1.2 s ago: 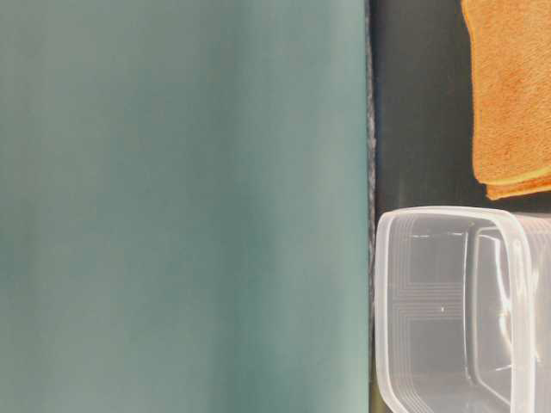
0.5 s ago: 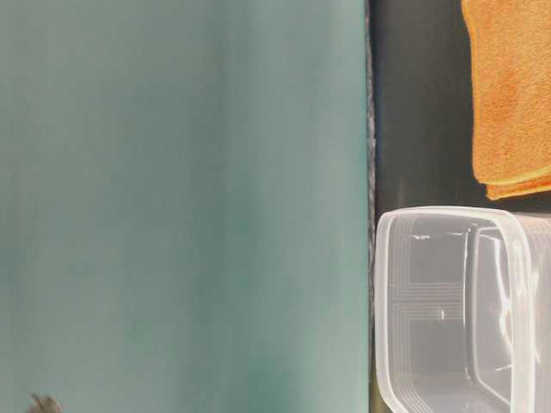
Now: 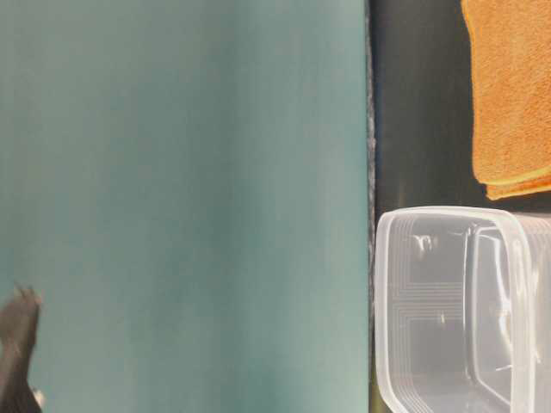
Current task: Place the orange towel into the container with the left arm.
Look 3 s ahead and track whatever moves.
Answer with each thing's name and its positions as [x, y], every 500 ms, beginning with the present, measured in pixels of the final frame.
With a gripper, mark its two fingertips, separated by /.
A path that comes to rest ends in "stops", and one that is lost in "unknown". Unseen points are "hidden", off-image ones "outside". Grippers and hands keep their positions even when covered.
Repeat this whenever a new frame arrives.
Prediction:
orange towel: [513, 93] [513, 93] [513, 93] [513, 93] [515, 92] [473, 106] [245, 186]
black and white robot gripper: [22, 291]/[36, 294] [187, 156]/[192, 167] [371, 86]/[374, 100] [523, 43]/[525, 61] [549, 38]/[549, 67] [490, 67]/[490, 86] [215, 193]/[216, 204]

